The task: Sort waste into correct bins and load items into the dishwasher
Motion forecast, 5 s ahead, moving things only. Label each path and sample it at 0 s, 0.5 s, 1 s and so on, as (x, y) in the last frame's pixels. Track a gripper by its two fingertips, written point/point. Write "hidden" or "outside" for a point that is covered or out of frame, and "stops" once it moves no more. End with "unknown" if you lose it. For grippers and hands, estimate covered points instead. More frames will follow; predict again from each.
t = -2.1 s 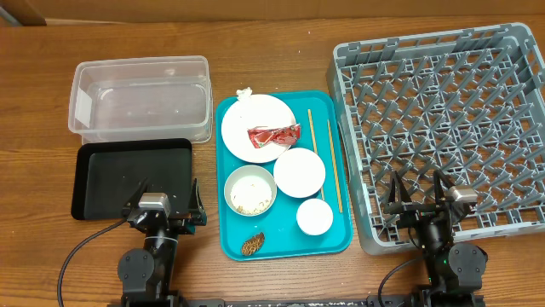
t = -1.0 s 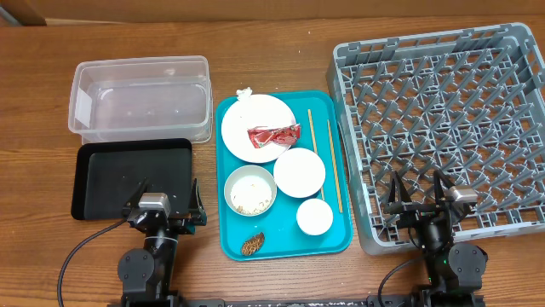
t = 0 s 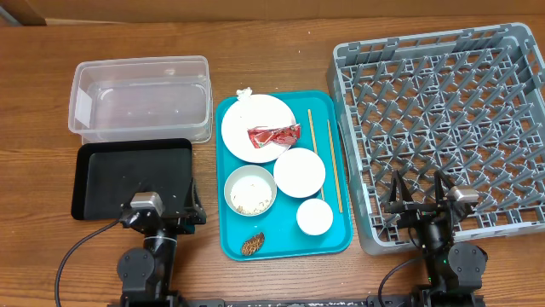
red wrapper: (274, 136) (274, 136) (274, 136) (274, 136) hidden (271, 143) (269, 146) (269, 148) (269, 148) (269, 148) (269, 125)
robot's left gripper: (150, 182)/(192, 179) (147, 180)/(191, 173) (150, 169)/(194, 160) (219, 116)/(261, 126) (275, 116)/(309, 135) (291, 130)/(292, 131) (271, 114)/(303, 129) (261, 150)/(295, 128) (265, 149)/(276, 140) (273, 145)/(273, 145) (274, 121)/(274, 121)
robot's right gripper: (396, 172)/(436, 172) (403, 154)/(445, 161) (396, 160)/(438, 171) stops

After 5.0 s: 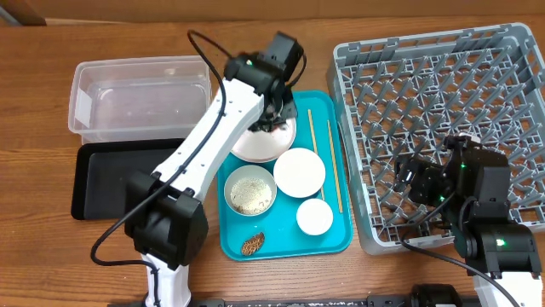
red wrapper: (269, 125) (233, 119) (197, 113) (169, 107) (169, 107) (169, 107) (169, 107) (169, 107) (169, 107) hidden hidden
robot's left gripper: (274, 121)/(274, 121) (181, 93)/(181, 93) (166, 99)/(203, 78) (241, 85)/(284, 83) (245, 113)/(278, 114) (250, 116)/(268, 117) (246, 113)/(267, 114) (248, 114)/(265, 115) (246, 119)/(262, 120) (249, 124)/(249, 124) (224, 86)/(224, 86)

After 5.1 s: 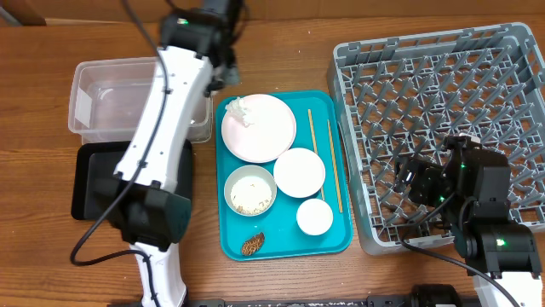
small crumpled white tissue: (240, 111) (240, 111) (240, 111) hidden hidden hidden (233, 90) (214, 88) (196, 95) (191, 99) (189, 96)
robot's left gripper: (209, 83)/(209, 83) (156, 93)/(180, 83) (217, 81)/(249, 73) (239, 112)/(269, 108) (241, 119)/(260, 117) (250, 125)/(250, 125) (243, 91)/(243, 91) (215, 84)/(215, 84) (186, 86)/(190, 86) (162, 86)/(199, 76) (161, 92)/(204, 82)

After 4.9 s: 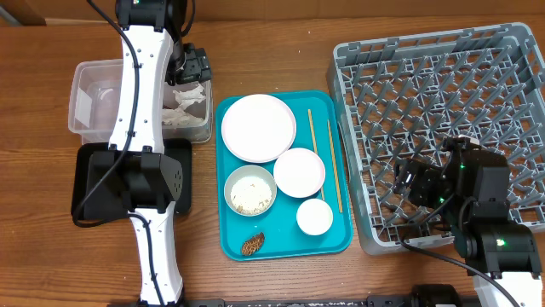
grey bowl: (250, 190) (250, 190) (250, 190) (250, 190) (250, 190) (250, 190) (249, 189) (242, 181) (235, 173) (215, 170) (184, 170)
white rice: (250, 194) (250, 194) (250, 194) (250, 194) (250, 194) (250, 194) (249, 193) (242, 186) (235, 178) (214, 176) (181, 178)
robot's left gripper: (159, 92)/(201, 81) (164, 109)/(208, 100) (137, 161)/(185, 149) (178, 162)/(224, 150) (242, 176)/(279, 181) (263, 194)/(280, 200) (266, 196)/(281, 202) (271, 205)/(271, 205) (271, 184)/(272, 184) (228, 166)/(228, 166) (201, 165)/(201, 165)

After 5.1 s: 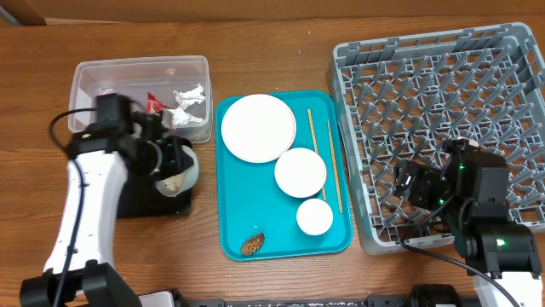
grey bowl: (175, 171) (182, 168) (185, 167) (167, 164) (160, 160) (159, 159) (166, 153) (213, 159) (244, 174) (247, 187) (249, 192)
white rice: (172, 178) (172, 182) (175, 187) (167, 190) (162, 191) (162, 190) stops
black tray: (132, 179) (142, 180) (152, 180) stops
robot's left gripper: (191, 162)/(191, 162) (194, 161)/(194, 161) (190, 159)/(190, 159) (163, 157)/(163, 157) (149, 151)/(149, 151) (147, 147)/(147, 147) (159, 147)/(159, 147) (240, 152)/(240, 152) (267, 180)/(267, 180) (262, 186)/(268, 186) (296, 170)/(320, 179)

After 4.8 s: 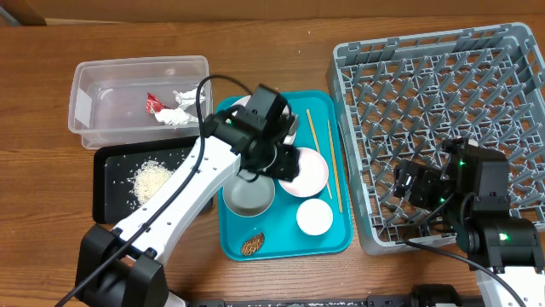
white cup: (314, 217) (314, 217) (314, 217) (312, 214) (307, 207) (298, 115) (336, 111) (347, 120) (357, 127) (362, 131) (363, 127)
robot's left gripper: (280, 165)/(303, 170) (302, 197)/(322, 209) (289, 203)/(309, 215) (293, 211)/(302, 217) (292, 200)/(292, 200) (278, 116)/(278, 115) (314, 108)/(314, 108) (334, 121)/(334, 121) (339, 126)/(339, 126) (342, 129)/(342, 129) (342, 129)/(346, 129)
robot's right gripper: (396, 170)/(439, 182) (396, 170)/(439, 182) (396, 170)/(439, 182) (396, 170)/(439, 182) (399, 169)/(442, 182) (385, 136)/(419, 140) (364, 166)/(369, 134) (365, 160)/(369, 123) (368, 163)/(368, 121) (368, 156)/(368, 126) (369, 150)/(368, 127)

